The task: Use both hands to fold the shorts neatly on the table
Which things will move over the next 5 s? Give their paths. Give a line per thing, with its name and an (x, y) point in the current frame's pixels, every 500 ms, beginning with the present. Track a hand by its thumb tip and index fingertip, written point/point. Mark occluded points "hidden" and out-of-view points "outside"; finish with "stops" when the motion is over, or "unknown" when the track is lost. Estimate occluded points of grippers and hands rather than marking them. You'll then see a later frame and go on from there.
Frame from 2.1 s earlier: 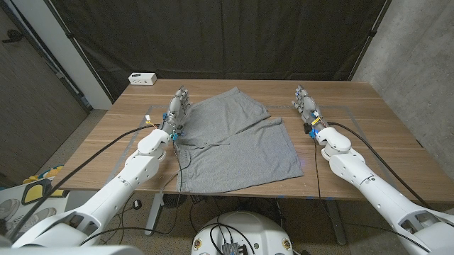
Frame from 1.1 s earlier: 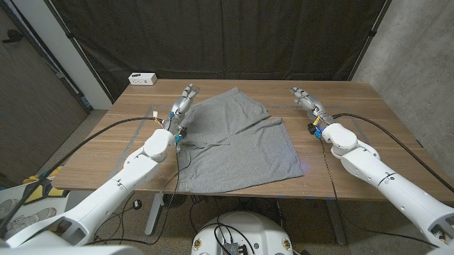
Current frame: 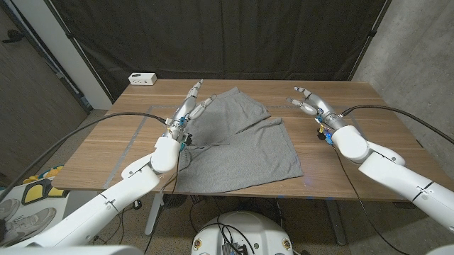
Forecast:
left robot hand: (215, 96)/(202, 80) (222, 103)/(208, 82) (226, 112)/(212, 86) (230, 122)/(216, 92) (235, 132)/(221, 101) (234, 142)/(221, 109) (231, 151)/(220, 118) (228, 158)/(218, 125) (225, 165)/(216, 132) (221, 171)/(213, 139) (218, 177)/(211, 144)
right robot hand: (287, 98)/(294, 88) (287, 104)/(295, 90) (287, 111)/(296, 94) (287, 118)/(295, 99) (287, 125)/(295, 104) (288, 133)/(296, 112) (289, 142)/(296, 120) (287, 150)/(294, 127) (286, 157)/(291, 135) (284, 164)/(290, 141) (283, 170)/(289, 147)

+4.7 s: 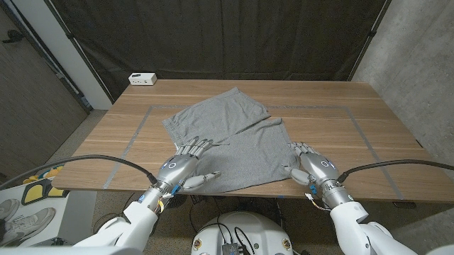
grey shorts: (231, 143) (231, 143) (231, 143) (231, 143) (231, 143) (231, 143) (229, 144) (228, 138) (228, 136) (228, 133) (227, 131)
left robot hand: (220, 174)/(212, 141) (216, 180)/(210, 147) (211, 186)/(206, 153) (203, 185)/(201, 160) (195, 183)/(196, 166) (189, 181)/(192, 173) (192, 178)/(194, 170) (185, 162)/(188, 154) (185, 158)/(188, 151) (184, 154)/(187, 148) (183, 149)/(185, 144)
right robot hand: (284, 167)/(289, 144) (283, 172)/(289, 149) (284, 179)/(290, 155) (286, 178)/(290, 158) (287, 176)/(291, 160) (289, 174)/(291, 162) (291, 173)/(289, 166) (293, 172)/(291, 166) (295, 166)/(293, 159) (297, 159)/(295, 152) (296, 149)/(294, 142)

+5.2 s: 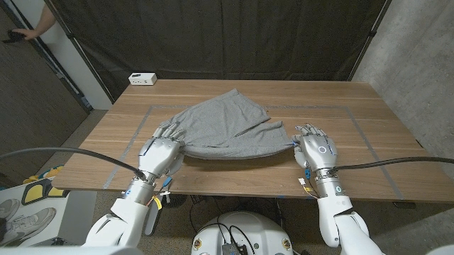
grey shorts: (227, 130) (226, 127) (224, 124) (223, 121) (222, 119) (221, 118) (219, 117) (217, 115) (215, 114) (211, 111) (208, 108)
dark door with black handle: (34, 101) (35, 101) (39, 96) (45, 90) (48, 87) (49, 87) (48, 88) (46, 90) (44, 91) stops
left robot hand: (182, 147)/(184, 142) (179, 142)/(182, 136) (177, 138)/(179, 129) (175, 134)/(176, 124) (172, 131)/(173, 120) (171, 126)/(170, 115) (169, 120)/(167, 109) (166, 113)/(164, 102) (164, 106)/(160, 95) (159, 103)/(157, 92) (157, 101)/(154, 91)
right robot hand: (295, 145)/(293, 138) (292, 134)/(288, 127) (287, 118)/(284, 111) (282, 106)/(278, 99) (275, 96)/(272, 89) (269, 88)/(265, 81) (264, 84)/(259, 77) (258, 81)/(254, 74) (253, 79)/(249, 72) (251, 77)/(247, 70) (249, 75)/(245, 68)
human hand on the left: (25, 39)/(13, 30) (18, 37)/(19, 45) (28, 39)/(38, 43) outside (54, 15)/(49, 17) outside outside outside outside outside outside

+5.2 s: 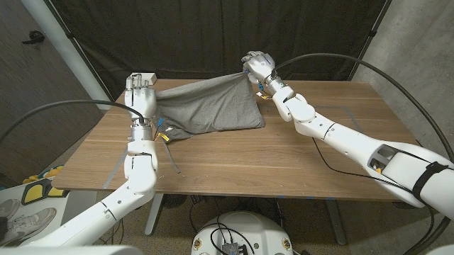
grey shorts: (207, 108) (206, 109) (205, 111) (202, 114) (199, 116) (196, 118) (193, 119) stops
dark door with black handle: (41, 94) (43, 92) (46, 90) (47, 88) (48, 87) (47, 88) (46, 89) (46, 90) (45, 91) stops
left robot hand: (156, 101)/(153, 91) (157, 102)/(154, 92) (159, 104)/(156, 95) (161, 108)/(159, 100) (162, 111)/(158, 101) (161, 108)/(155, 95) (161, 106)/(152, 88) (159, 103)/(151, 82) (159, 102)/(149, 81) (161, 104)/(145, 85) (164, 106)/(141, 89)
right robot hand: (248, 74)/(244, 67) (243, 77)/(239, 70) (238, 82)/(234, 76) (234, 89)/(230, 83) (233, 92)/(230, 86) (231, 88)/(229, 81) (230, 84)/(229, 75) (232, 79)/(233, 70) (231, 80)/(233, 70) (226, 86)/(226, 76) (221, 92)/(220, 81)

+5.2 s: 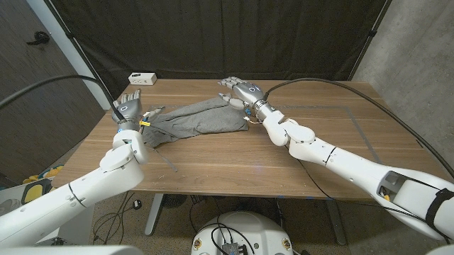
left robot hand: (165, 107)/(140, 90) (163, 115)/(144, 95) (165, 123)/(147, 103) (167, 131)/(150, 109) (163, 134)/(153, 115) (162, 134)/(157, 120) (161, 133)/(160, 122) (162, 132)/(162, 123) (163, 127)/(161, 118) (164, 121)/(159, 110) (166, 114)/(161, 102)
right robot hand: (219, 94)/(218, 83) (218, 103)/(216, 92) (217, 111)/(215, 99) (217, 117)/(216, 106) (217, 121)/(215, 110) (218, 125)/(217, 115) (220, 128)/(218, 118) (220, 130)/(219, 121) (220, 131)/(219, 123) stops
human hand on the left: outside outside (59, 24)/(51, 26) (23, 8)/(16, 2) (23, 7)/(16, 1) (31, 8)/(24, 1) (32, 5)/(25, 1) (31, 15)/(28, 19) (41, 42)/(42, 51) (46, 51)/(48, 59) (44, 51)/(47, 59)
human hand on the right: outside outside outside outside outside outside outside outside (41, 61)/(43, 70) (28, 65)/(31, 74) (27, 66)/(30, 75)

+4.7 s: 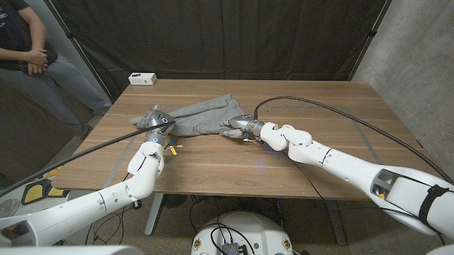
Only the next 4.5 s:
grey shorts: (193, 118) (195, 117) (198, 115) (201, 113) (205, 111) (208, 110) (210, 110) (212, 109) (214, 110) (215, 111)
left robot hand: (165, 118)/(158, 106) (168, 110)/(163, 99) (171, 102)/(169, 91) (175, 94)/(174, 84) (182, 88)/(182, 78) (191, 85)/(192, 76) (200, 85)/(202, 76) (210, 84)/(212, 75) (219, 86)/(223, 77) (227, 90)/(231, 82)
right robot hand: (220, 132)/(219, 125) (219, 133)/(219, 125) (219, 133)/(218, 125) (219, 133)/(217, 125) (219, 133)/(217, 125) (218, 133)/(216, 125) (217, 134)/(215, 125) (216, 136)/(212, 126) stops

